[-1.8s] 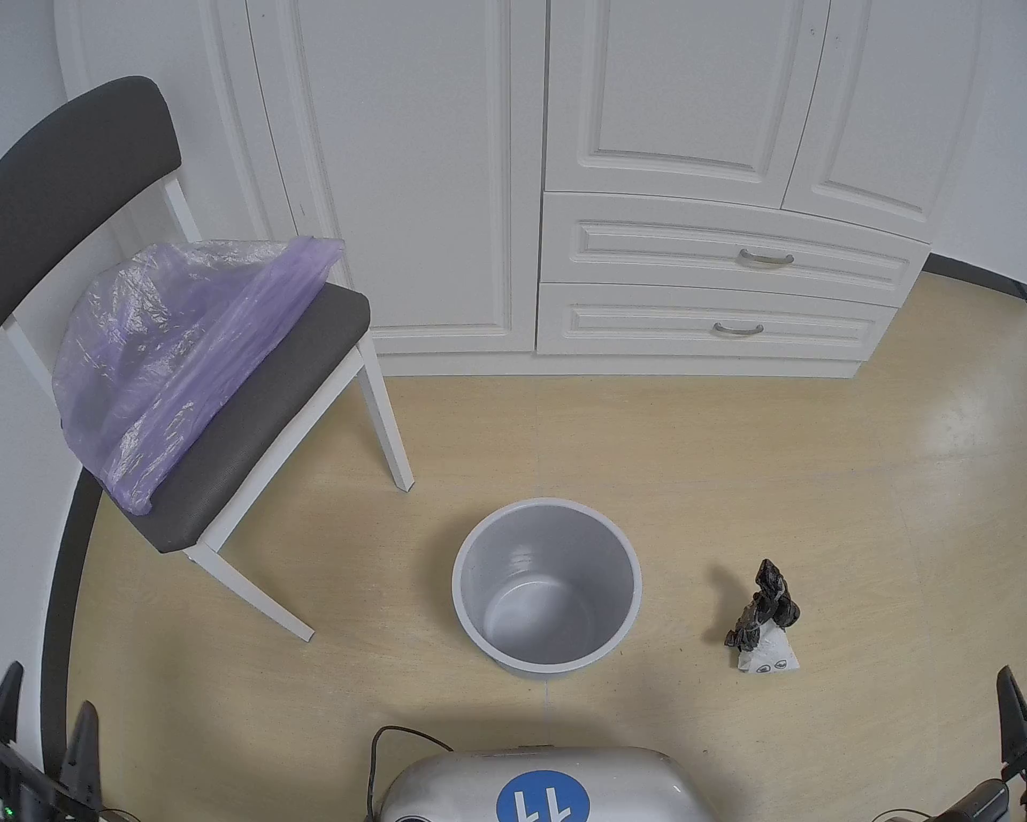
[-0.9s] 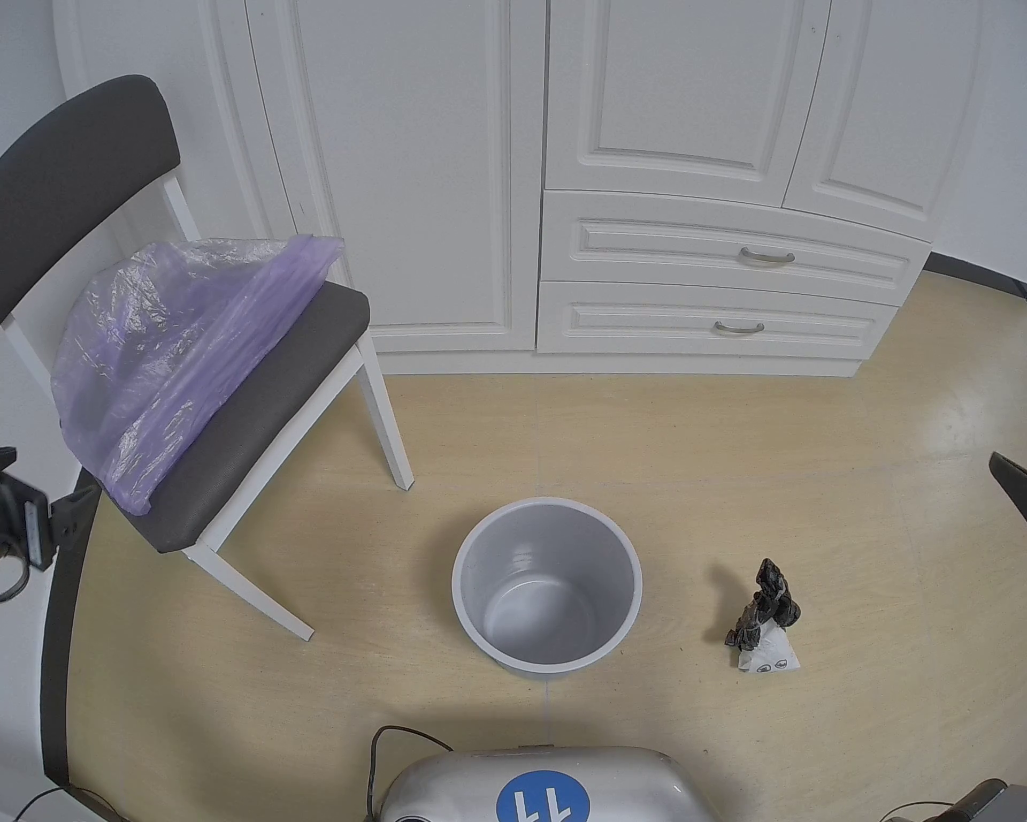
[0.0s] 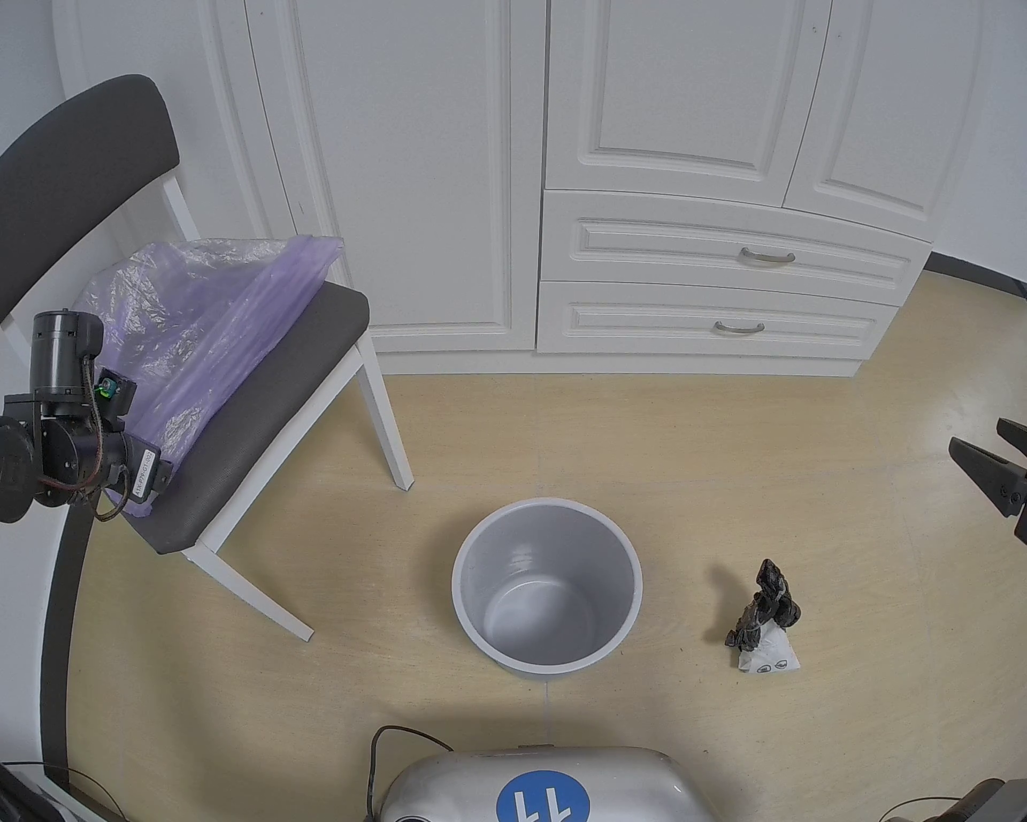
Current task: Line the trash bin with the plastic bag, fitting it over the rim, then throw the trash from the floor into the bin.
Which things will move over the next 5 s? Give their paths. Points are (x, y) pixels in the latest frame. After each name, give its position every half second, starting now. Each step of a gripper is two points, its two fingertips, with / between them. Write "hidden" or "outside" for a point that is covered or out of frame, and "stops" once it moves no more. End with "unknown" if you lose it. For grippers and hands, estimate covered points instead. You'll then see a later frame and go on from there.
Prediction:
robot's left gripper: (96, 427)/(166, 466) (106, 428)/(176, 472) (92, 434)/(159, 481) (80, 405)/(151, 446) (90, 403)/(161, 451) (112, 392)/(176, 453) (93, 372)/(149, 435) (101, 358)/(157, 421) (124, 356)/(179, 418) (104, 381)/(159, 443) (56, 395)/(113, 457)
robot's right gripper: (953, 446)/(998, 427) (959, 451)/(1003, 427) (961, 458)/(1005, 430) (971, 453)/(1013, 424) (978, 451)/(1017, 421) (969, 468)/(1007, 430) stops

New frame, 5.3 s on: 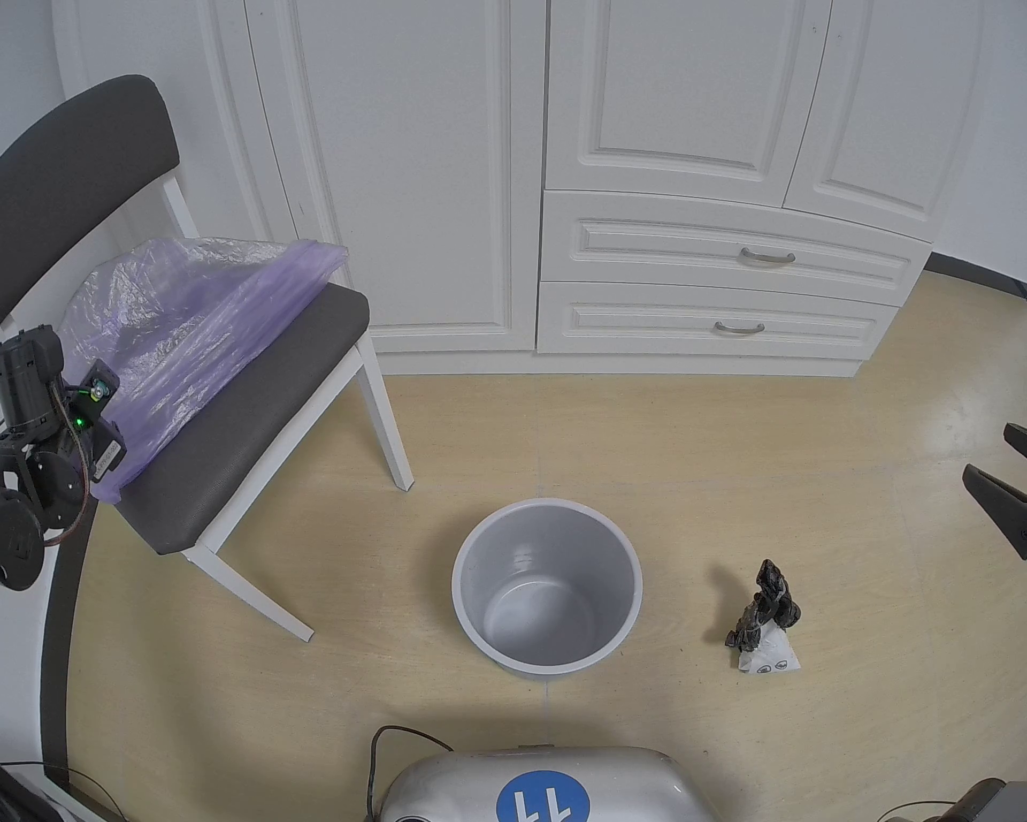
purple plastic bag: (177, 345) (175, 345) (175, 345) (175, 345) (175, 344) (177, 339) (180, 330) (192, 327) (223, 331) (262, 339) (330, 383)
robot's left gripper: (51, 366)/(110, 425) (70, 401)/(130, 466) (70, 429)/(130, 496) (64, 429)/(121, 494) (66, 419)/(120, 480) (61, 402)/(112, 462) (82, 412)/(92, 422) (109, 401)/(112, 404) (181, 404)/(186, 405) (250, 351)/(255, 351) (294, 363)/(300, 364)
robot's right gripper: (968, 473)/(1006, 433) (962, 479)/(1001, 438) (937, 486)/(977, 451) (949, 469)/(986, 443) (948, 466)/(985, 443) (943, 468)/(981, 446) (940, 470)/(979, 448) (941, 472)/(980, 448) (943, 500)/(983, 466) (910, 509)/(957, 467) (829, 524)/(886, 478)

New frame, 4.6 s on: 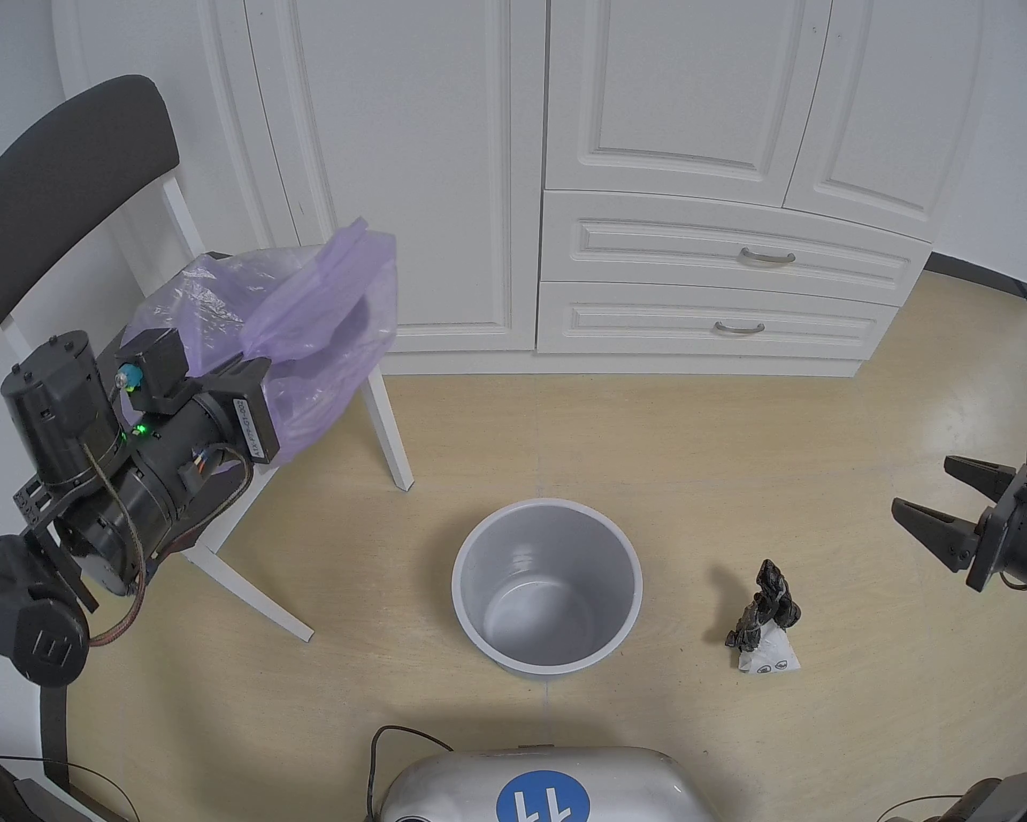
purple plastic bag: (270, 340) (345, 393) (420, 447) (463, 488) (450, 504) (439, 501) (440, 490) (424, 498) (402, 500) (401, 509) (386, 514)
robot's left gripper: (260, 354)/(266, 354) (299, 358)/(305, 359) (323, 312)/(329, 312) (347, 330)/(354, 331) (322, 337)/(327, 338) (300, 332)/(304, 333) (294, 334)/(297, 336) (240, 354)/(240, 359) (200, 346)/(199, 351) (207, 362)/(206, 368) (176, 330)/(173, 335)
robot's right gripper: (897, 506)/(946, 466) (816, 539)/(874, 489) (776, 553)/(840, 504) (738, 550)/(807, 517) (715, 576)/(784, 549) (682, 539)/(750, 525) (664, 503)/(731, 497) (662, 545)/(721, 530) (666, 552)/(727, 532) (684, 523)/(743, 503) (672, 549)/(732, 526)

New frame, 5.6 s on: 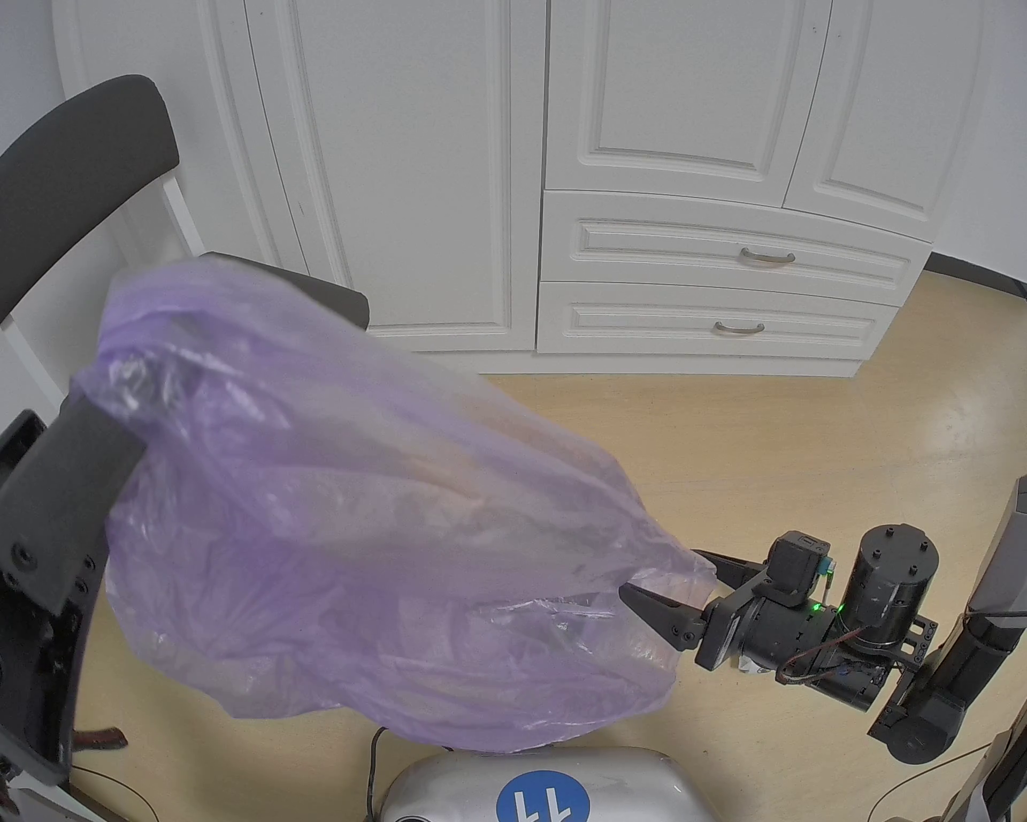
purple plastic bag: (372, 517) (395, 520) (398, 520) (504, 536) (552, 540) (564, 546) (563, 557) (556, 541) (558, 525) (569, 522) (568, 517)
robot's left gripper: (184, 327)/(180, 332) (207, 357)/(204, 365) (213, 359)/(210, 367) (316, 442)/(319, 447) (330, 545)/(334, 548) (319, 552)/(324, 555) (323, 523)/(327, 526) (320, 469)/(325, 471) (336, 430)/(341, 431) (365, 446)/(369, 448) (354, 450)/(358, 452)
robot's right gripper: (625, 589)/(691, 558) (657, 566)/(721, 536) (675, 567)/(688, 560) (712, 512)/(715, 511) (749, 469)/(753, 470) (746, 455)/(750, 456) (766, 519)/(770, 518) (772, 547)/(776, 544) (769, 532)/(772, 529) (777, 531)/(780, 529) (785, 533)/(789, 531)

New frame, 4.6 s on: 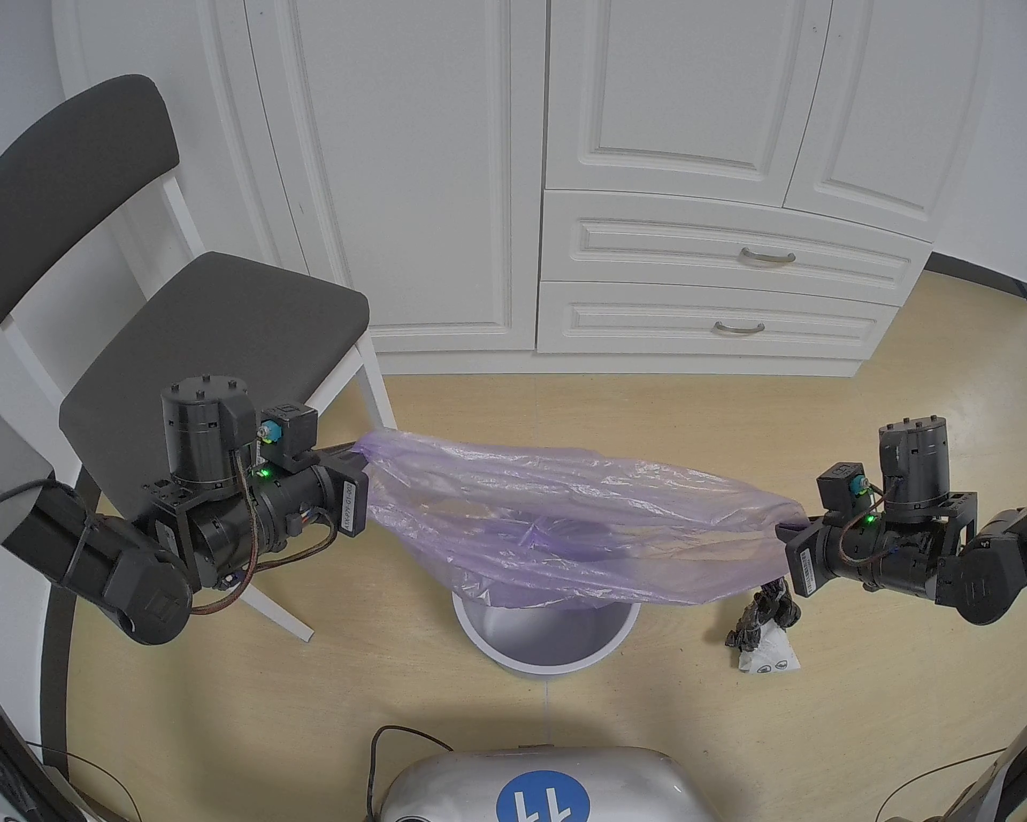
purple plastic bag: (571, 522) (567, 516) (576, 503) (588, 507) (575, 555) (561, 608) (552, 605) (544, 588) (563, 588) (589, 581) (580, 588)
robot's left gripper: (364, 449)/(368, 451) (353, 447)/(357, 448) (370, 407)/(375, 409) (450, 418)/(456, 420) (473, 448)/(478, 450) (481, 503)/(486, 506) (465, 498)/(470, 500) (500, 502)/(505, 504) (545, 502)/(550, 503) (550, 486)/(554, 485) (529, 497)/(532, 496)
robot's right gripper: (779, 531)/(782, 529) (788, 532)/(791, 529) (781, 488)/(785, 486) (710, 467)/(714, 465) (637, 538)/(641, 535) (613, 599)/(617, 597) (580, 565)/(585, 564) (594, 570)/(598, 569) (630, 569)/(633, 568) (697, 527)/(701, 527) (675, 534)/(678, 534)

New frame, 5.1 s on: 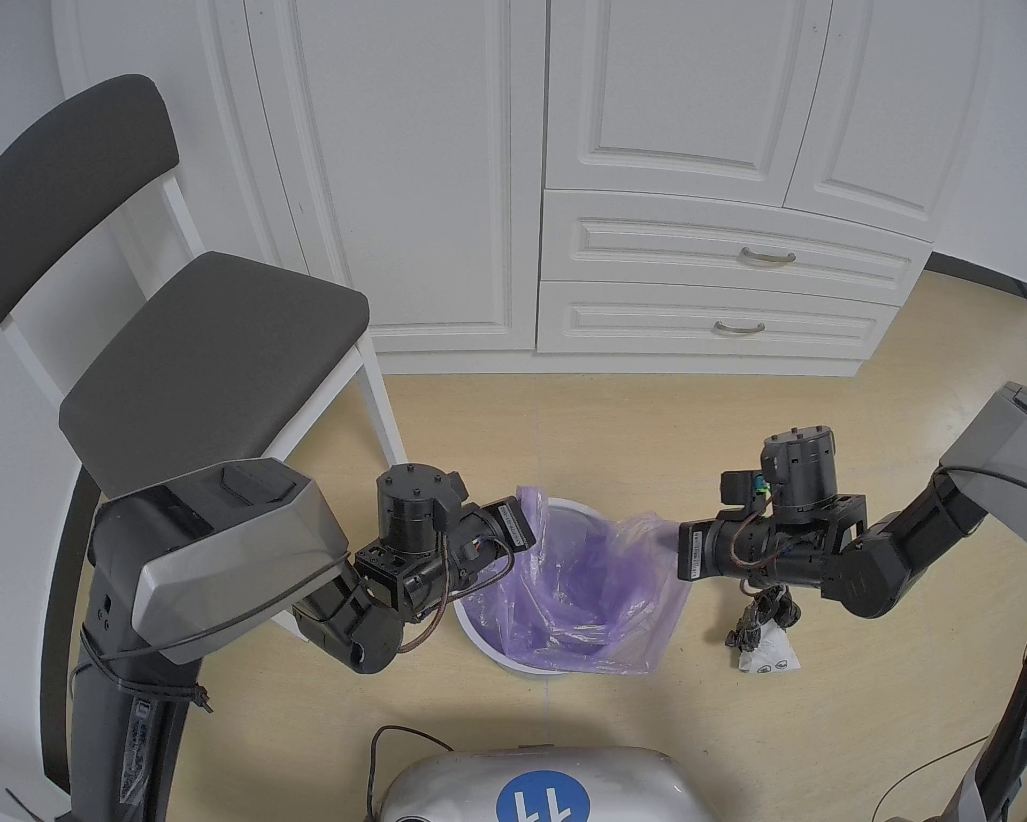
purple plastic bag: (578, 589) (555, 591) (550, 596) (544, 594) (549, 594) (564, 594) (574, 592) (584, 589) (594, 586) (592, 586) (583, 584)
robot's left gripper: (529, 501)/(533, 500) (527, 522)/(531, 521) (510, 567)/(514, 567) (517, 533)/(520, 532) (536, 523)/(540, 522) (537, 525)/(540, 524) (547, 543)/(550, 542) (544, 555)/(547, 555) (555, 530)/(558, 530) (558, 539)/(561, 539) (540, 516)/(542, 516)
robot's right gripper: (659, 541)/(662, 540) (568, 551)/(572, 551) (559, 591)/(562, 592) (557, 558)/(561, 560) (571, 580)/(575, 581) (623, 543)/(627, 543) (699, 536)/(702, 535) (735, 540)/(738, 538) (752, 540)/(755, 538) (745, 546)/(748, 544) (717, 546)/(720, 545)

